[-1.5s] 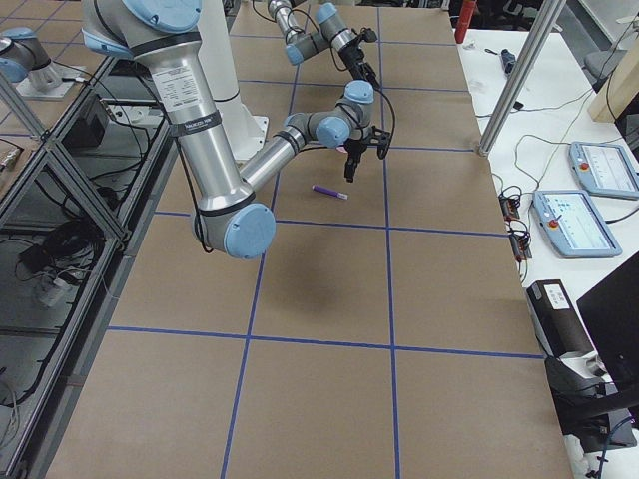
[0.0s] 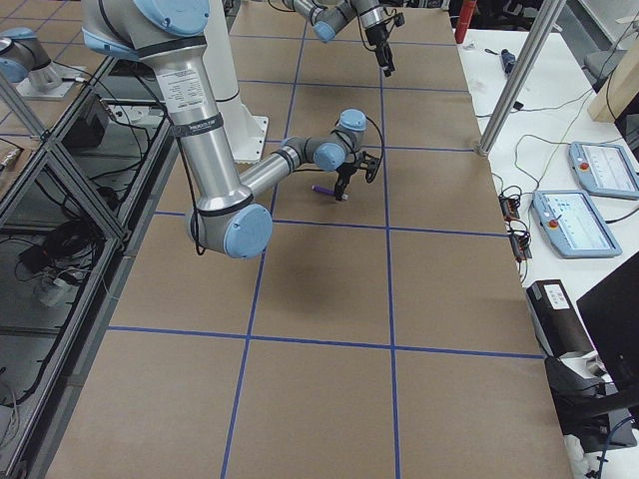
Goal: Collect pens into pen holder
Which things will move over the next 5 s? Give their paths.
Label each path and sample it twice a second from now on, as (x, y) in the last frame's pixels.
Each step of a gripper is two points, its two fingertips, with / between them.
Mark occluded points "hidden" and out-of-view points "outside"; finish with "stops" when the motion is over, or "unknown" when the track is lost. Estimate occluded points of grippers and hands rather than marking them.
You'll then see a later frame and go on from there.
purple pen: (329, 192) (329, 192) (329, 192) (329, 192) (333, 185) (339, 175) (344, 165) (354, 140) (364, 112) (367, 101) (365, 103)
robot's left gripper: (392, 74)/(389, 79) (393, 74)/(389, 79) (393, 74)/(390, 79) (393, 74)/(390, 79) (393, 74)/(390, 79) (393, 75)/(390, 79) (395, 68)/(392, 73) stops
robot's right gripper: (345, 185)/(339, 200) (344, 187)/(338, 200) (342, 187)/(336, 199) (340, 189)/(334, 201) (339, 192)/(335, 199) (338, 192)/(336, 195) (349, 171)/(348, 175) (370, 128)/(369, 132) (377, 98)/(378, 102) (373, 96)/(375, 100) (370, 98)/(371, 101)

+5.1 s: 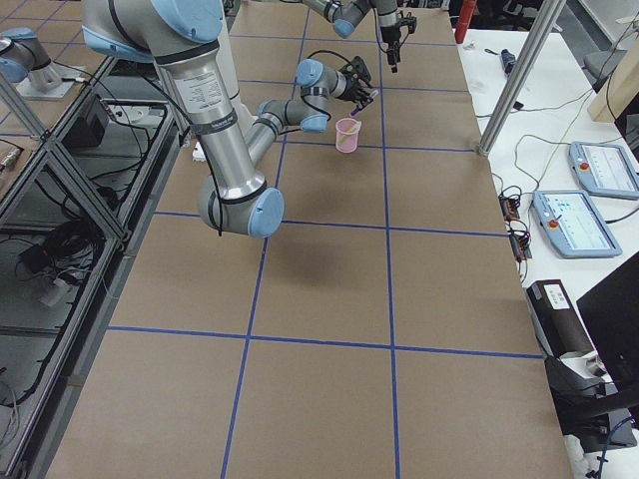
purple pen: (364, 103) (361, 107) (357, 111) (353, 115) (351, 120) (349, 125) stops
robot's left gripper: (397, 65)/(394, 75) (400, 64)/(396, 74) (399, 64)/(396, 75) (399, 65)/(395, 75) (399, 65)/(395, 76) (403, 56)/(400, 67) (403, 25)/(398, 37) outside/(397, 11) outside/(389, 7) outside/(379, 9) outside/(368, 3)
robot's right gripper: (369, 98)/(370, 102) (362, 103)/(364, 107) (359, 107)/(361, 110) (359, 109)/(361, 113) (358, 99)/(365, 112) (354, 88)/(363, 107) (364, 101)/(371, 119) (377, 147)/(379, 167) (383, 198)/(381, 221) (396, 234)/(393, 261) (380, 278)/(380, 309)

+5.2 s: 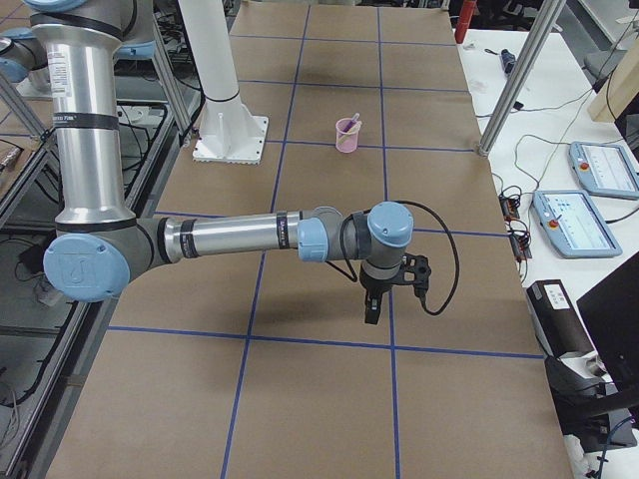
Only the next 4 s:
robot's right gripper: (372, 286)/(370, 319) (357, 304)/(354, 339) (348, 313)/(346, 349) stops

